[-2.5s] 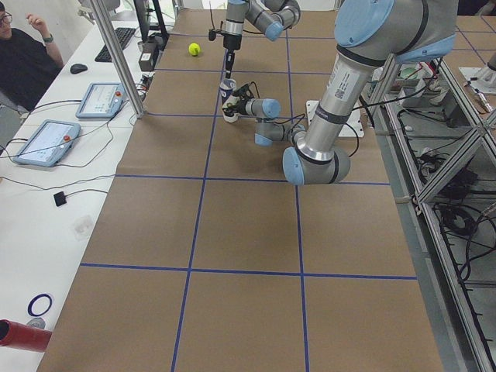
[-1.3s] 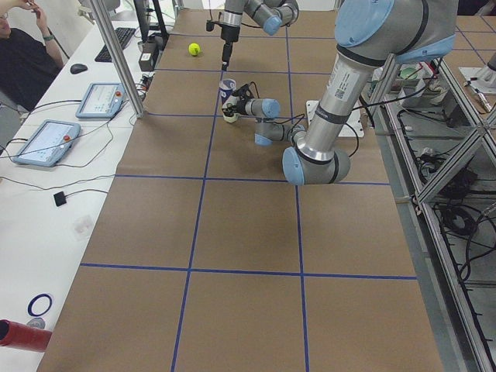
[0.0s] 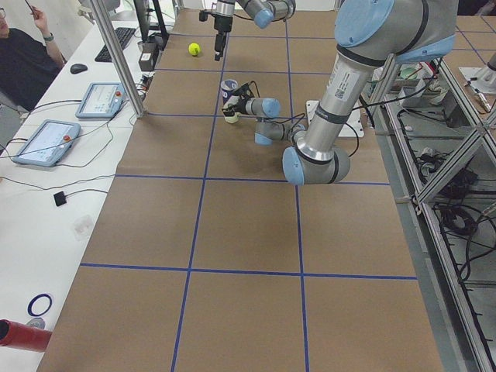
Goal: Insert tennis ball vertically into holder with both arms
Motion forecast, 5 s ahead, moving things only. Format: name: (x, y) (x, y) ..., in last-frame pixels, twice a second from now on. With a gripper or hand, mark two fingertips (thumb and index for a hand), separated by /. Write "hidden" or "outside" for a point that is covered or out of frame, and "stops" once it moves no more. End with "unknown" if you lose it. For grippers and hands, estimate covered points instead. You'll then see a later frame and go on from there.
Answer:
yellow tennis ball: (195, 50) (195, 50) (195, 50) (195, 50) (194, 50) (194, 50) (193, 50) (190, 49) (185, 49) (179, 49) (184, 50)
human hand on the left: outside (12, 5)/(15, 2) (15, 6)/(19, 3) (19, 7)/(24, 4) (24, 8)/(29, 5) (23, 6)/(28, 4) (22, 5)/(27, 2) outside outside outside outside
robot's right gripper: (214, 57)/(217, 54) (199, 37)/(201, 32) (190, 40)/(191, 33) (190, 45)/(190, 36) (194, 49)/(194, 40) (197, 53)/(196, 43) (197, 54)/(196, 44) (191, 52)/(190, 45) (175, 47)/(177, 41) (174, 49)/(177, 45) (185, 52)/(189, 50)

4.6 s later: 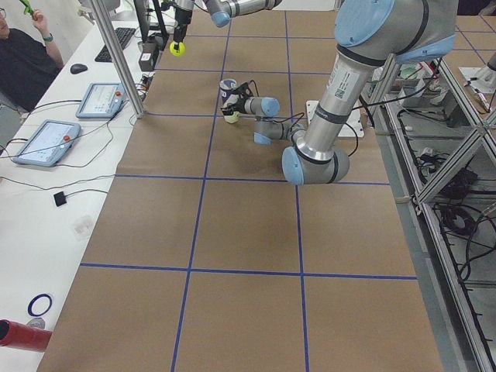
yellow tennis ball: (177, 49) (186, 51) (195, 54) (208, 61) (222, 69) (228, 74) (229, 76) (229, 86) (230, 97) (230, 107) (230, 107)
robot's left gripper: (222, 109)/(234, 100) (223, 110)/(235, 101) (223, 110)/(235, 102) (224, 110)/(236, 102) (225, 111)/(237, 102) (225, 111)/(237, 102) (225, 111)/(237, 102) (225, 111)/(237, 103) (225, 112)/(238, 103) (227, 114)/(240, 105) (237, 122)/(250, 112)
robot's right gripper: (176, 50)/(180, 47) (188, 52)/(193, 50) (195, 55)/(200, 54) (207, 62)/(211, 61) (222, 70)/(225, 68) (226, 76)/(230, 73) (227, 77)/(230, 74) (226, 76)/(231, 71) (226, 75)/(231, 70) (226, 74)/(230, 70) (221, 66)/(226, 62)

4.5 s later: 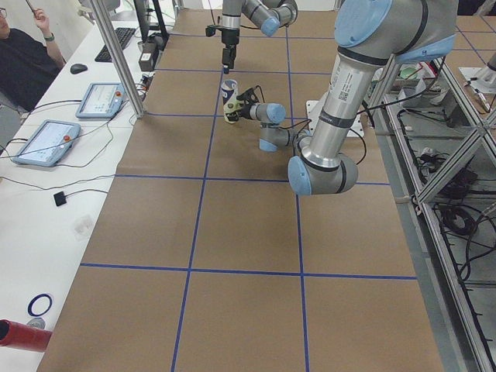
robot's left gripper: (227, 114)/(240, 105) (237, 122)/(251, 113) (229, 131)/(243, 121) (201, 146)/(214, 133) (174, 171)/(187, 157) (167, 191)/(178, 174) (168, 204)/(176, 184) (180, 242)/(188, 217) (197, 269)/(203, 242) (202, 271)/(207, 243) (203, 270)/(207, 243)
robot's right gripper: (226, 74)/(230, 70) (221, 65)/(226, 62) (218, 33)/(224, 33) (221, 21)/(226, 21) (222, 22)/(222, 18) (231, 16)/(228, 10) (243, 11)/(241, 5) (246, 9)/(245, 2) (246, 7)/(246, 1) stops

